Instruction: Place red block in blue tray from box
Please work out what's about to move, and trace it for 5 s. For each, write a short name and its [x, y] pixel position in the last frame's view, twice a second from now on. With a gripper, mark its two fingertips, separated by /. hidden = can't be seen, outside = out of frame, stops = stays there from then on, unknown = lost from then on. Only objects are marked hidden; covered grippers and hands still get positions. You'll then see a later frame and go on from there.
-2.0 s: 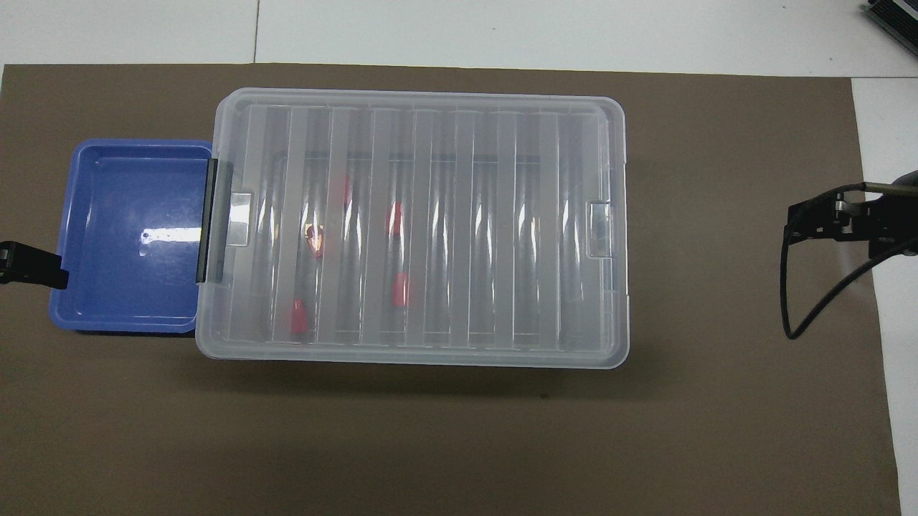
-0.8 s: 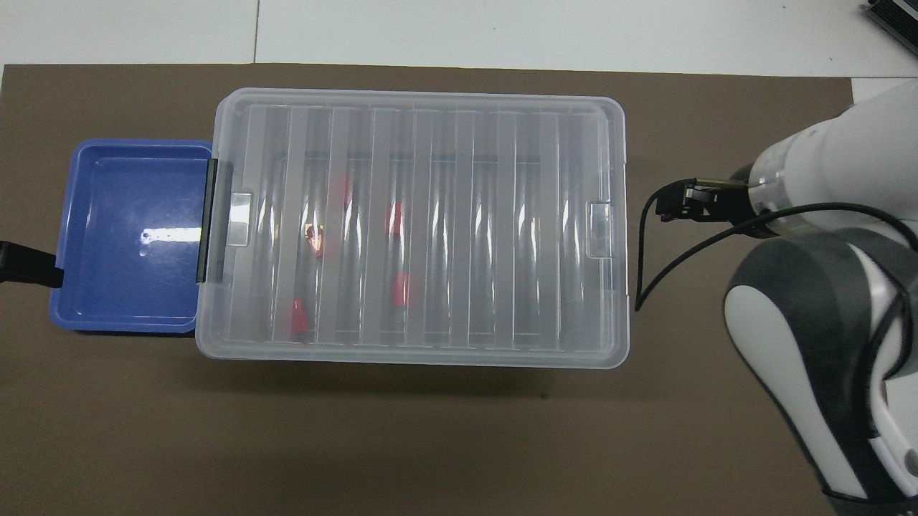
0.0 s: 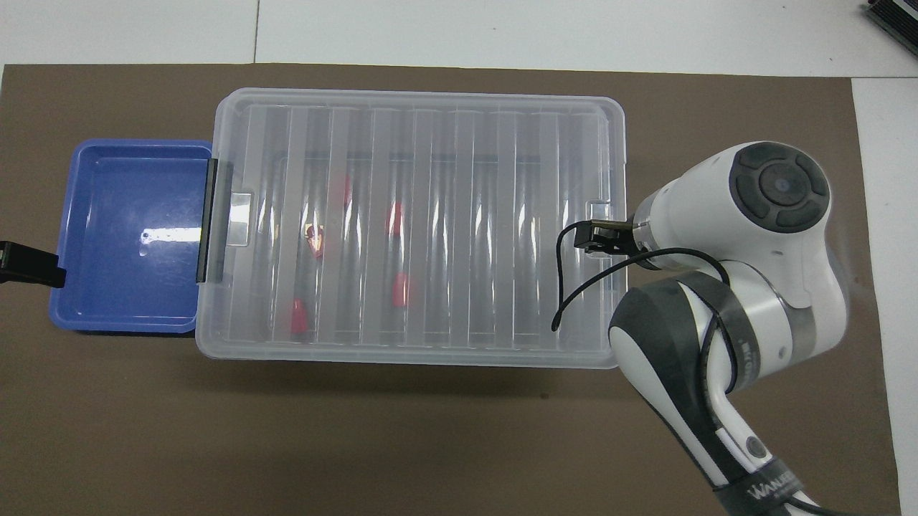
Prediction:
clear plastic box lid: [417, 228] [462, 229] [521, 229] [569, 229] [576, 229] stops
robot's left gripper: [53, 277]/outside [47, 277]/outside [47, 277]/outside [47, 277]/outside [47, 278]/outside [46, 278]/outside [48, 278]/outside [117, 224]/[36, 238] [285, 204]/[224, 228] [329, 208]/[277, 229] [344, 228]/[295, 242]
robot's right gripper: [664, 263]/[604, 254] [719, 268]/[663, 262] [782, 261]/[725, 261] [820, 252]/[764, 257] [829, 252]/[772, 257] [838, 248]/[774, 251] [820, 245]/[748, 236] [865, 235]/[784, 222] [869, 247]/[788, 234] [875, 251]/[794, 237] [877, 252]/[796, 237]

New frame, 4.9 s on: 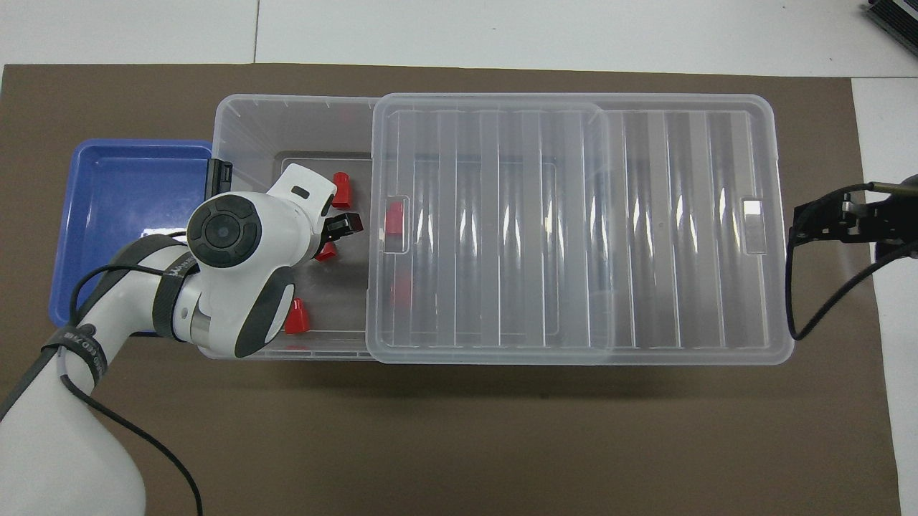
clear plastic box lid: [577, 229] [577, 229] [577, 229] [577, 229] [577, 229] [577, 229] [577, 229] [577, 229] [547, 229] [484, 228] [424, 228]
red block: [321, 244] [321, 244] [321, 244] [321, 244] [323, 246] [323, 242] [288, 236] [230, 229] [119, 216] [71, 221] [109, 238]
robot's left gripper: [345, 225]/[297, 241] [334, 231]/[286, 243] [331, 231]/[287, 241] [340, 227]/[298, 238] [330, 236]/[309, 241] [328, 226]/[310, 232] [314, 226]/[295, 234] [205, 204]/[179, 213] [40, 190]/[13, 193] [91, 208]/[68, 208] [118, 227]/[97, 227]
robot's right gripper: [876, 252]/[796, 237] [877, 252]/[796, 237] [877, 252]/[796, 237] [877, 251]/[796, 237] [869, 235]/[835, 228] [830, 224]/[829, 224] [809, 237]/[808, 237] [798, 246]/[798, 246] [752, 245]/[752, 245] [668, 258]/[668, 258] [631, 259]/[631, 259]

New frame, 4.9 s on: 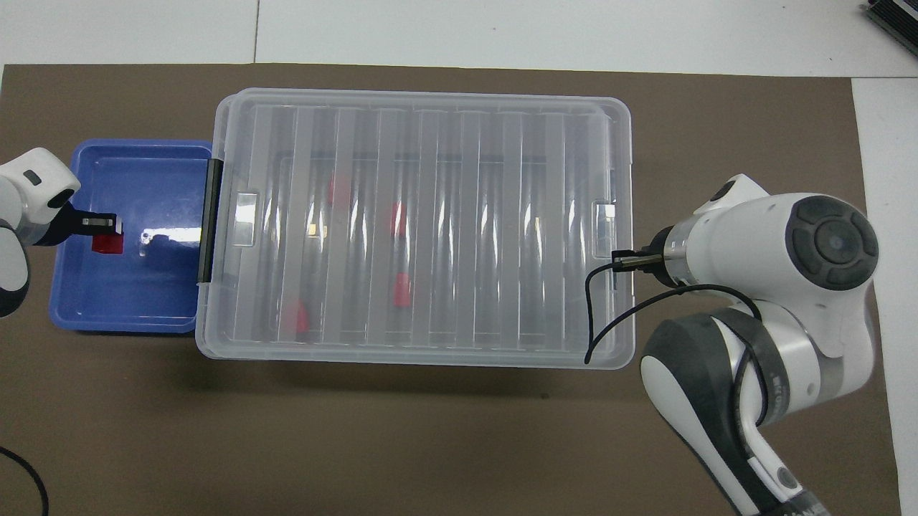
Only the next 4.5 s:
red block: [108, 238] [122, 240] [133, 243] stops
robot's left gripper: [116, 227]/[95, 226] [134, 228]/[114, 228] [140, 232]/[120, 232] [152, 226]/[109, 225] [107, 212]/[38, 215] [71, 242]/outside [91, 250]/[18, 253] [118, 248]/[47, 250] [111, 245]/[39, 248] [109, 244]/[37, 248]
robot's right gripper: [632, 260]/[632, 260] [630, 259]/[629, 259] [628, 259]/[628, 259] [628, 259]/[627, 259] [626, 259]/[625, 259] [626, 254]/[625, 254] [705, 240]/[688, 239] [819, 238]/[751, 223] [866, 227]/[788, 211] [861, 236]/[784, 221]

